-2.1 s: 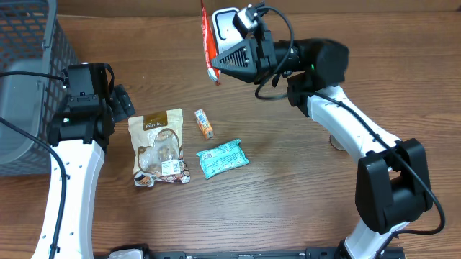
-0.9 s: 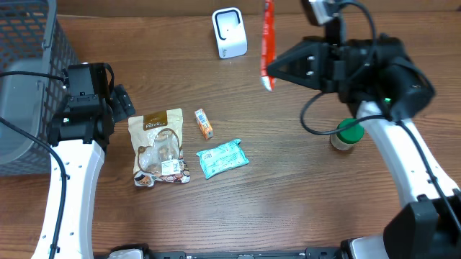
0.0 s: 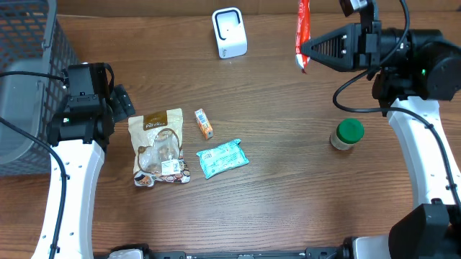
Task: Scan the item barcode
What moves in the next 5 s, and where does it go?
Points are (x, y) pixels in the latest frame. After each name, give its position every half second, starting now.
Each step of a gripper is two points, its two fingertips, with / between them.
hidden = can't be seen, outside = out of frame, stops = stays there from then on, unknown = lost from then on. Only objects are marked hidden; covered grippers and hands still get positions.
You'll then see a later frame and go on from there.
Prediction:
red stick sachet: (303, 29) (297, 14) (312, 12) (327, 15) (312, 24) (302, 49) (308, 82) (329, 74) (295, 44) (261, 13) (241, 23)
robot's right gripper: (304, 48)/(304, 48) (297, 29)/(297, 29) (308, 25)/(308, 25) (330, 25)/(330, 25) (314, 39)/(314, 39) (275, 75)/(275, 75) (293, 108)/(294, 109) (329, 90)/(329, 90) (311, 31)/(311, 31) (266, 26)/(266, 26) (247, 38)/(247, 38)

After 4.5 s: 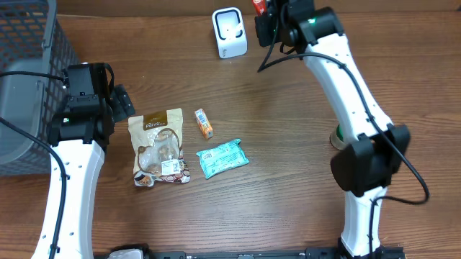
red stick sachet: (261, 13) (241, 23) (227, 30) (232, 31) (233, 30) (234, 28) (236, 31) (261, 49) (293, 86) (305, 108) (309, 125)
robot's right gripper: (266, 26)/(266, 26) (247, 38)/(247, 38) (237, 48)/(237, 48) (238, 48)/(238, 48) (238, 47)/(238, 47) (239, 44)/(239, 44) (241, 49)/(241, 49) (264, 63)/(264, 63) (296, 96)/(296, 96) (307, 124)/(307, 124) (311, 133)/(317, 132)

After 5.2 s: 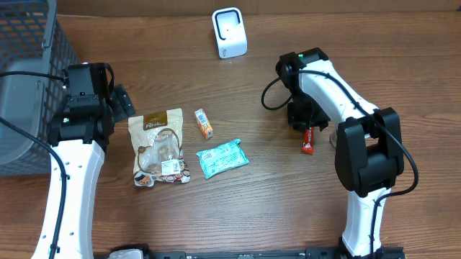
red stick sachet: (308, 131) (308, 131) (308, 131) (328, 135) (331, 135) stops
green-lidded jar: (347, 135) (347, 135) (347, 135) (349, 135) (353, 135) (356, 136) stops
robot's right gripper: (305, 131)/(319, 130) (288, 121)/(299, 121) (292, 128)/(299, 129) (317, 136)/(323, 137) (296, 133)/(301, 134) (228, 142)/(258, 134) (242, 150)/(257, 145) (242, 150)/(257, 145) (244, 149)/(255, 145) (233, 147)/(247, 142) (232, 152)/(243, 148)

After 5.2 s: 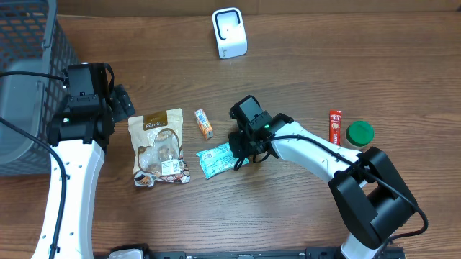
teal wipes packet: (223, 158) (220, 154) (214, 142) (214, 142) (213, 138) (217, 123) (227, 111) (224, 73) (234, 9) (231, 10) (228, 11)
robot's right gripper: (232, 148)/(240, 146) (231, 143)/(231, 143) (224, 136)/(235, 135) (221, 136)/(237, 134) (223, 142)/(224, 142) (232, 116)/(233, 115) (242, 111)/(242, 111) (239, 75)/(240, 75) (250, 10)/(251, 10) (236, 11)/(236, 11) (230, 12)/(231, 11)

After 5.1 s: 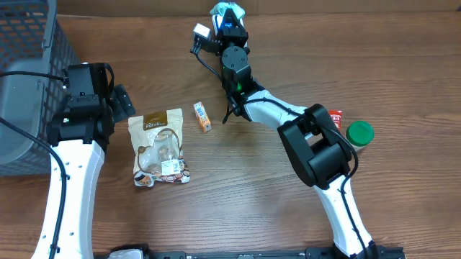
teal wipes packet: (228, 11) (238, 22) (234, 32) (251, 31) hidden (280, 130) (282, 132) (284, 135) (293, 148) (293, 146) (304, 139)
robot's right gripper: (231, 15)/(231, 14) (238, 26)/(238, 26) (233, 40)/(233, 39) (246, 21)/(246, 21) (277, 104)/(278, 104) (283, 126)/(302, 123) (270, 110)/(270, 110) (288, 123)/(291, 124) (289, 151)/(295, 151) (288, 149)/(295, 150) (306, 140)/(312, 141)

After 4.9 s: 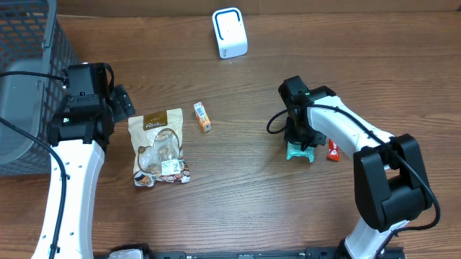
teal wipes packet: (301, 141) (312, 134) stops
small orange pack: (202, 117) (202, 117) (202, 117) (202, 117) (202, 117) (202, 117) (203, 118) hidden hidden hidden (254, 126)
robot's right gripper: (301, 141)/(307, 142) (319, 131)/(327, 132) (255, 100)/(267, 101) (197, 121)/(229, 114) (196, 113)/(216, 108) (189, 121)/(213, 113) (204, 124)/(209, 122) (249, 122)/(255, 120) (258, 132)/(267, 129) (255, 133)/(269, 128) (248, 135)/(264, 130)

